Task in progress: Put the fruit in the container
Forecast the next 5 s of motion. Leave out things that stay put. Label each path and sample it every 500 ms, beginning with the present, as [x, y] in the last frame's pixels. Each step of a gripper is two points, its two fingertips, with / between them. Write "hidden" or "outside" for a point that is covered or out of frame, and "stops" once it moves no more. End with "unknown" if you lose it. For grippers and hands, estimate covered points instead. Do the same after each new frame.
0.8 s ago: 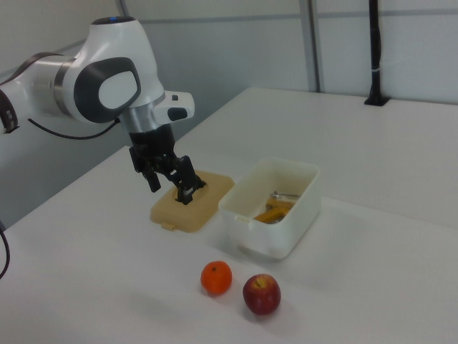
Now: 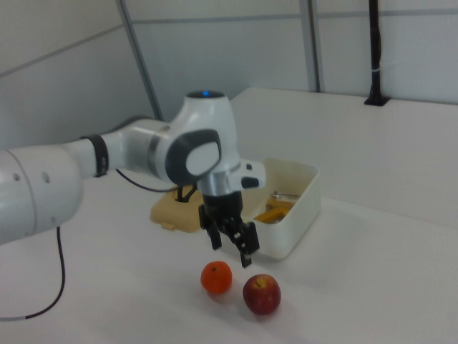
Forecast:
red apple: [262, 294] [276, 295] [290, 296] [304, 297] [301, 311] [299, 325] [292, 335] [280, 340] [273, 343] stops
gripper: [246, 265]/[219, 249] [274, 301]/[247, 285] [283, 310]/[257, 293] [288, 314]/[273, 305] [308, 297]/[280, 283] [342, 303]/[311, 289] [343, 322]/[313, 306] [303, 316]/[274, 296] [291, 337]/[257, 317] outside/[257, 324] outside/[254, 325]

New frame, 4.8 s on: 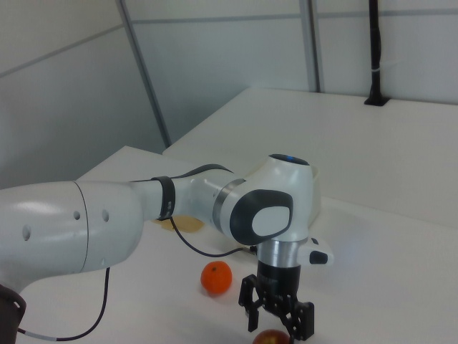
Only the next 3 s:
gripper: outside/[255, 332] [284, 309]/[248, 291] [262, 274]/[232, 258] [240, 259]/[213, 246] [240, 243]/[213, 231] [238, 220]/[210, 208] [224, 202]/[196, 189]

